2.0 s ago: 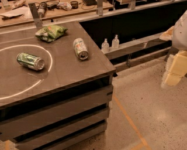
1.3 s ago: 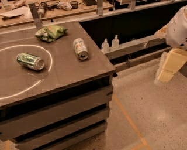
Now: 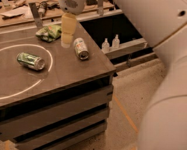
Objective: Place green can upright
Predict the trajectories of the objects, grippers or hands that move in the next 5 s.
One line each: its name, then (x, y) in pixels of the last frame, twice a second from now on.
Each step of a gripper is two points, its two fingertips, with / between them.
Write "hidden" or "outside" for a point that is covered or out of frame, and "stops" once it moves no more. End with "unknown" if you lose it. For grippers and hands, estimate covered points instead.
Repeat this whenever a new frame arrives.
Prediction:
robot gripper with yellow fingers: (65, 47)/(75, 22) (40, 48)/(59, 24) (19, 51)/(48, 29) (7, 56)/(39, 30) (5, 57)/(37, 31) (6, 62)/(35, 37) (6, 67)/(34, 42) (10, 70)/(32, 49) (18, 69)/(27, 56) (18, 68)/(27, 56) (18, 66)/(29, 54)

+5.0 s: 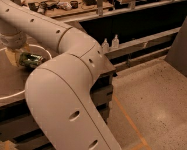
green soda can: (33, 61) (36, 56) (38, 53) (40, 54) (41, 58) (40, 54) (38, 51) (37, 51) (37, 53) (35, 55) (35, 57)
robot gripper with yellow fingers: (18, 66)/(29, 54) (18, 58)/(30, 47) (20, 52)/(31, 42) (21, 49)/(32, 40) (22, 52)/(32, 42) (22, 47)/(32, 38) (22, 44)/(33, 35) (22, 44)/(32, 35) (22, 45)/(33, 36) (20, 47)/(31, 39) (20, 48)/(31, 40)

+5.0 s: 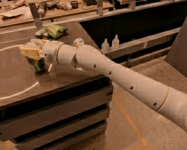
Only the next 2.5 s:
green soda can: (35, 57) (36, 59) (37, 60) stops
robot gripper with yellow fingers: (20, 48)/(31, 40) (18, 52)/(36, 40) (15, 60)/(48, 37) (25, 52)/(57, 30) (36, 44)/(66, 22) (43, 39)/(72, 17)

